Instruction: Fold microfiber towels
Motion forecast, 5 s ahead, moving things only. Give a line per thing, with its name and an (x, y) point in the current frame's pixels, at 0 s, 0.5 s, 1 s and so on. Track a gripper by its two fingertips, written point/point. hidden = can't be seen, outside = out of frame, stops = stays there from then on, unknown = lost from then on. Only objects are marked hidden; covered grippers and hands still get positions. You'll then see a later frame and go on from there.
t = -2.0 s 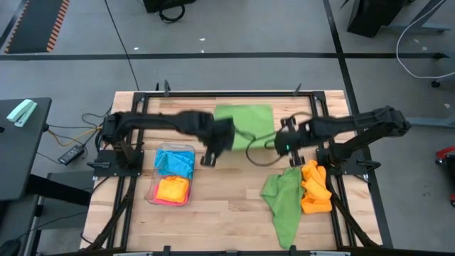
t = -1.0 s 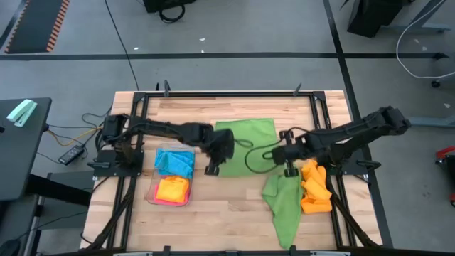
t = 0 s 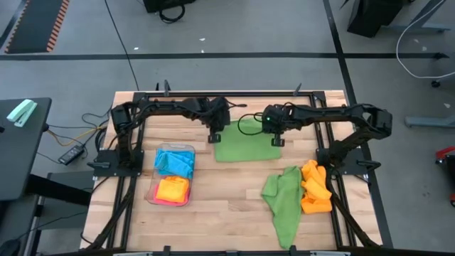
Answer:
green microfiber towel: (247, 141) (247, 139) (246, 137) (245, 136) (245, 136) (245, 136) (245, 141) (245, 155) stops
robot's left gripper: (222, 129)/(222, 130) (222, 124)/(222, 125) (222, 121)/(222, 122) (220, 120)/(220, 120) (218, 115)/(218, 118) (219, 122)/(218, 128) (218, 142)/(217, 146) (228, 173)/(225, 177) (218, 168)/(216, 172) (216, 162)/(211, 170) (215, 163)/(212, 167)
robot's right gripper: (272, 128)/(272, 128) (270, 122)/(270, 122) (268, 120)/(268, 120) (269, 118)/(269, 116) (270, 120)/(272, 112) (260, 134)/(261, 126) (261, 150)/(261, 142) (264, 149)/(264, 141) (261, 158)/(260, 150) stops

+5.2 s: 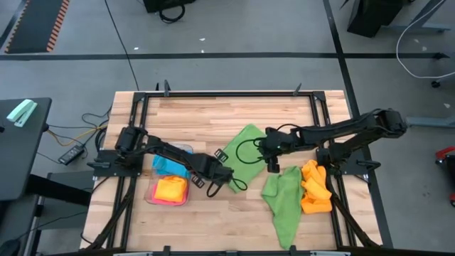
robot's right gripper: (258, 158)/(258, 150) (258, 158)/(258, 149) (258, 158)/(258, 149) (257, 157)/(257, 149) (252, 171)/(251, 162) (250, 183)/(249, 174) (245, 197)/(244, 188) (235, 199)/(234, 188) (233, 195)/(232, 184) (233, 196)/(232, 186) (234, 189)/(234, 188)

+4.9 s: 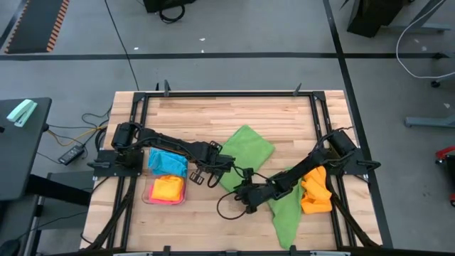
green microfiber towel: (242, 159) (244, 161) (248, 159) (249, 158) (251, 157) stops
robot's left gripper: (208, 164)/(208, 164) (208, 167)/(207, 168) (217, 160)/(217, 161) (226, 154)/(225, 155) (230, 151)/(229, 152) (230, 152)/(230, 153) (232, 150)/(231, 151) (232, 146)/(229, 152) (230, 154)/(227, 158) (232, 160)/(228, 167) (229, 162)/(224, 170)
robot's right gripper: (234, 191)/(234, 186) (235, 194)/(235, 193) (244, 188)/(244, 187) (249, 184)/(249, 183) (254, 179)/(254, 178) (256, 177)/(256, 176) (257, 174)/(257, 173) (261, 173)/(262, 168) (265, 167)/(266, 162) (255, 172)/(256, 167) (257, 172)/(259, 167)

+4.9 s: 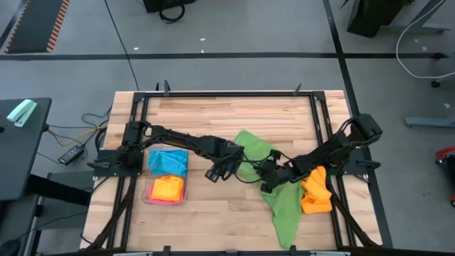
green microfiber towel: (253, 156) (253, 156) (253, 156) (253, 156) (250, 156) (247, 157) (246, 157) (243, 157) (242, 156) stops
robot's left gripper: (229, 162)/(224, 170) (229, 161)/(224, 168) (230, 158)/(225, 165) (229, 158)/(227, 160) (226, 160)/(226, 161) (224, 163)/(223, 164) stops
robot's right gripper: (257, 172)/(259, 167) (256, 173)/(257, 168) (256, 177)/(257, 172) (254, 181)/(254, 175) (249, 183)/(250, 178) (245, 185)/(247, 175) (242, 185)/(244, 175) (246, 181)/(248, 172) (248, 178)/(249, 172) (251, 175)/(252, 168) (251, 172)/(252, 164)

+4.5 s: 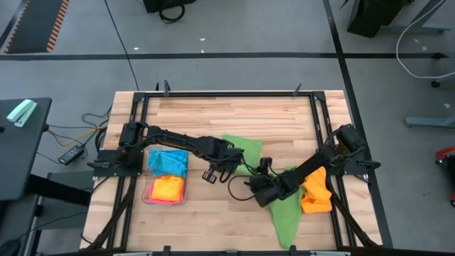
robot's left gripper: (223, 165)/(222, 165) (223, 165)/(222, 166) (222, 171)/(222, 172) (219, 171)/(216, 180) (221, 169)/(219, 179) (221, 167)/(219, 177) (224, 164)/(222, 175) (225, 166)/(223, 173) (228, 163)/(225, 172) (229, 161)/(226, 169) (230, 161)/(227, 168)
robot's right gripper: (251, 175)/(252, 168) (251, 172)/(252, 164) (251, 174)/(251, 172) (252, 175)/(252, 174) (253, 176)/(253, 174) (253, 176)/(253, 174) (252, 174)/(252, 172) (253, 177)/(253, 175) (256, 179)/(257, 177) (257, 178)/(257, 177) (261, 173)/(261, 171)

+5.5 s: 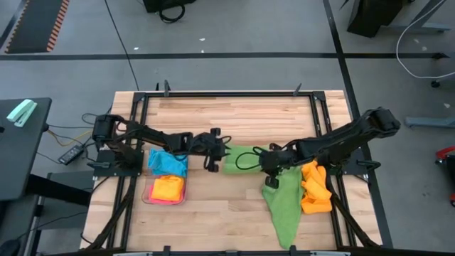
robot's left gripper: (231, 149)/(230, 153) (239, 141)/(239, 142) (238, 145)/(238, 145) (236, 150)/(236, 150) stops
robot's right gripper: (261, 171)/(261, 170) (263, 173)/(263, 171) (264, 173)/(264, 172) (263, 171)/(263, 169) (264, 161)/(265, 160) (265, 157)/(266, 156) (265, 151)/(266, 149) (263, 149)/(264, 148) (264, 146)/(267, 140) (270, 146)/(273, 139) (250, 152)/(251, 144)

